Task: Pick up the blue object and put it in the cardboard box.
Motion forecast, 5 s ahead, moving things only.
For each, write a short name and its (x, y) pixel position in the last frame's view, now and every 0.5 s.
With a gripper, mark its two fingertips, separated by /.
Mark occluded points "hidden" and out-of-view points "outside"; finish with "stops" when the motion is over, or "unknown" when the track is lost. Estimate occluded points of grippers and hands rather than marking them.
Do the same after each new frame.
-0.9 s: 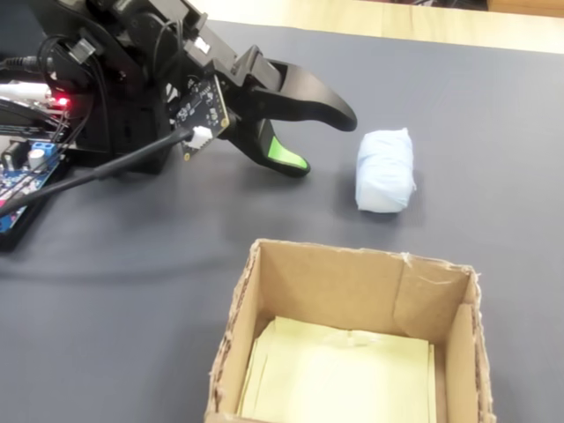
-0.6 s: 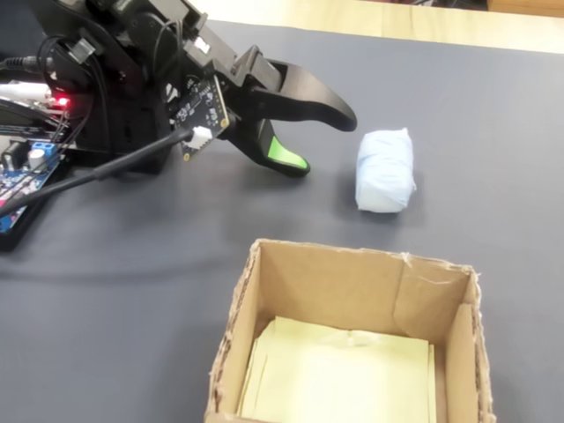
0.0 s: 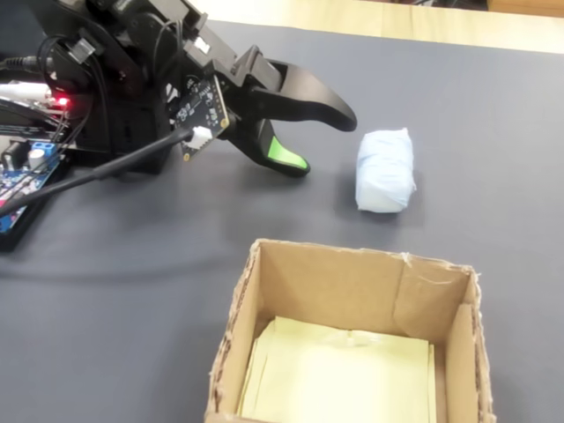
light blue yarn spool: (385, 171) (385, 171) (385, 171) (383, 171) (381, 172) (382, 162) (384, 146) (385, 139) (374, 246) (363, 354) (355, 376)
black gripper: (352, 126)/(307, 170) (352, 129)/(304, 171) (359, 141)/(304, 174) (381, 153)/(325, 177) (404, 164)/(347, 179) (411, 154)/(359, 174) (409, 135)/(367, 165) (407, 120)/(374, 159) (393, 173)/(366, 205) (378, 226)/(358, 250) (408, 149)/(380, 196)

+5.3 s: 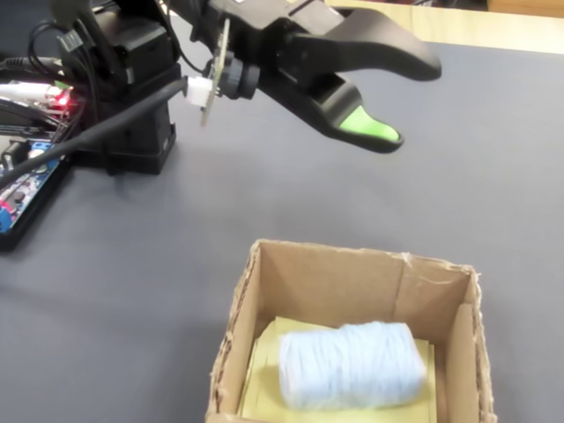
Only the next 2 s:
black gripper: (435, 74)/(399, 141) (383, 100)/(346, 154) (363, 119)/(323, 168) (350, 137)/(305, 179) (350, 137)/(305, 179)

